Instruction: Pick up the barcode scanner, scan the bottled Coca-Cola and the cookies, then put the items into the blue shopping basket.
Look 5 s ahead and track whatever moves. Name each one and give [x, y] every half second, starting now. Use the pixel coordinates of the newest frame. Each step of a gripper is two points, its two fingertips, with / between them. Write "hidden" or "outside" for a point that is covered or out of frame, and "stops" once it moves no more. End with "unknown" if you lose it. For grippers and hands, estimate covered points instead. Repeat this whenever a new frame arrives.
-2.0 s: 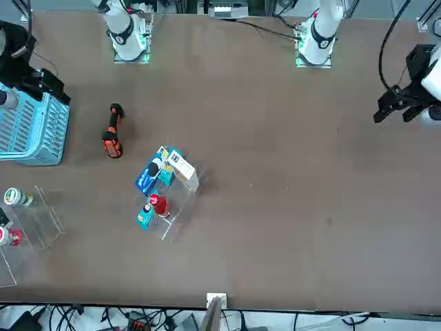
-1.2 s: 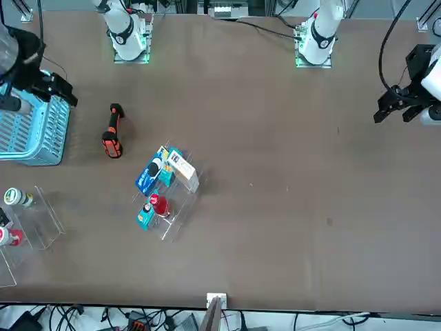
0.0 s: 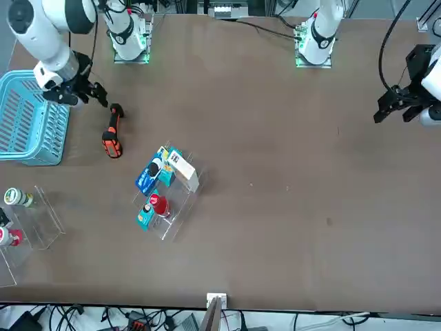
orange and black barcode scanner: [112, 133] [112, 133] [112, 133] [112, 133] [112, 134] [110, 134] [99, 131] [103, 132] [119, 146] [134, 153] [144, 159]
left gripper: [107, 106]/[87, 103] [112, 117]/[92, 114] [116, 122]/[99, 119] [120, 126]/[104, 124] [119, 129]/[107, 126] [116, 130]/[107, 128] [105, 126]/[96, 125] [108, 125]/[101, 129] [123, 140]/[117, 143] [137, 147]/[131, 151] [146, 152]/[141, 157]

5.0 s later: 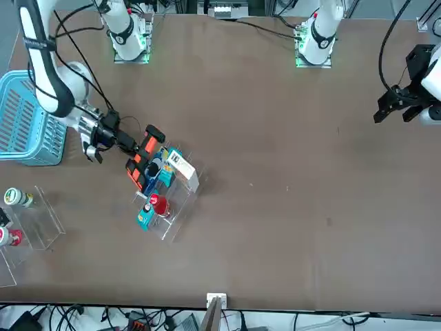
orange and black barcode scanner: [144, 159] [149, 162] [152, 163] [154, 156] [164, 137] [163, 137] [160, 139] [149, 142] [125, 137] [113, 134] [107, 137]
left gripper: [146, 152]/[141, 157] [151, 155]/[146, 159] [154, 156]/[150, 160] [156, 149]/[152, 153] [166, 131]/[162, 135] [165, 131]/[161, 135] [163, 133]/[158, 137] [151, 135]/[146, 140] [129, 132]/[123, 135] [117, 130]/[110, 132] [112, 133]/[103, 133]

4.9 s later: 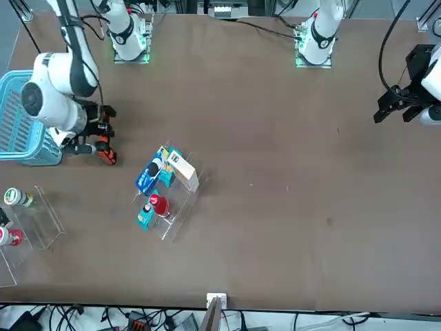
left gripper: [112, 133]/[102, 133] [114, 134]/[105, 134] [116, 134]/[107, 133] [114, 133]/[98, 132] [111, 132]/[89, 131] [95, 133]/[69, 134] [131, 160]/[107, 161] [153, 176]/[132, 180] [161, 189]/[142, 194] [164, 197]/[146, 202] [165, 200]/[148, 204]

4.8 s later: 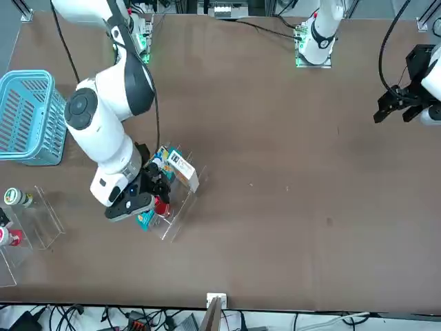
red Coca-Cola bottle: [160, 205] [160, 205] [160, 205] [160, 206] [161, 206] [146, 193] [90, 168] [57, 142] [24, 115] [16, 108] [23, 115]
left gripper: [166, 201]/[147, 205] [164, 200]/[149, 204] [162, 199]/[151, 203] [161, 199]/[152, 203] [161, 199]/[152, 203] [145, 184]/[136, 189] [83, 161]/[74, 168] [47, 132]/[41, 139] [11, 102]/[8, 110] outside [18, 106]/[9, 114]

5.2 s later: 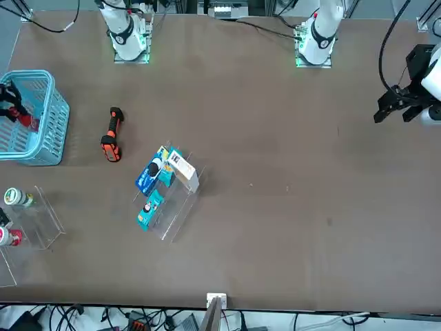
left gripper: [24, 112]/[14, 121] [18, 113]/[8, 122] [12, 114]/[2, 123] [39, 117]/[24, 129] [78, 122]/[57, 137] [120, 128]/[95, 146] [171, 142]/[148, 161] [187, 149]/[166, 167] [190, 155]/[171, 171] [189, 160]/[173, 173] [187, 163]/[175, 172]

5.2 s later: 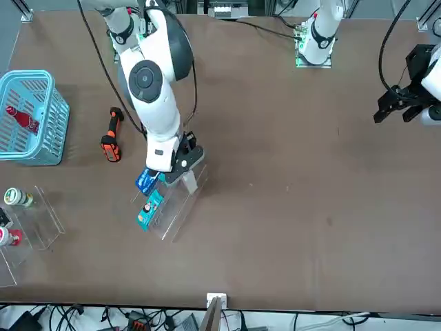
white cookie box: [183, 173] [159, 172] [71, 140] [21, 114] [14, 108] [23, 108] [28, 112] [31, 111] stops
left gripper: [185, 164]/[176, 171] [162, 158]/[152, 166] [69, 125]/[56, 136] [27, 110]/[14, 119] outside [21, 99]/[9, 107] [29, 106]/[17, 110] [31, 105]/[16, 110] [33, 104]/[15, 110] [24, 97]/[6, 104] [18, 92]/[0, 100]

